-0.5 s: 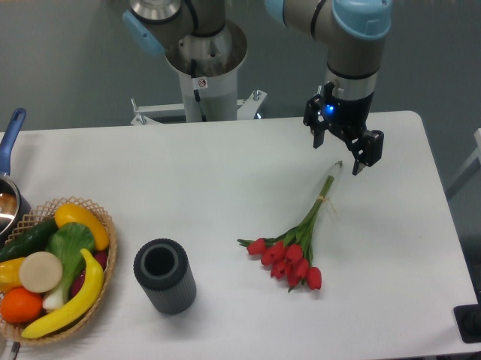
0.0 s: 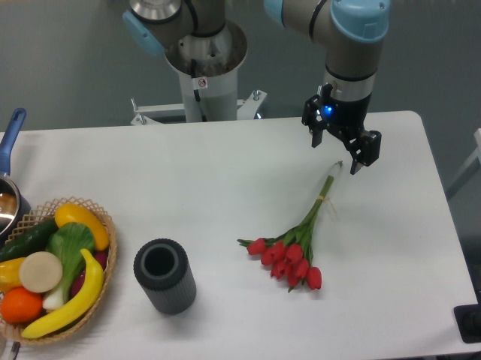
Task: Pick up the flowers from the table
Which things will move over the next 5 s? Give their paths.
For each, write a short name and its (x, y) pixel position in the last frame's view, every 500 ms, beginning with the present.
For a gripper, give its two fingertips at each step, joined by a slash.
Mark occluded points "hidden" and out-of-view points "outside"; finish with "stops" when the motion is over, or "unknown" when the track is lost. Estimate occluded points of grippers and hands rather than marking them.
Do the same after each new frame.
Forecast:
gripper: (354, 171)/(318, 146) (357, 174)/(317, 155) (350, 190)/(311, 172) (344, 204)/(306, 188) (336, 210)/(300, 192) (328, 218)/(294, 200) (325, 223)/(293, 206) (319, 222)/(299, 211) (314, 220)/(305, 215) (317, 219)/(311, 216) (321, 221)/(314, 219)

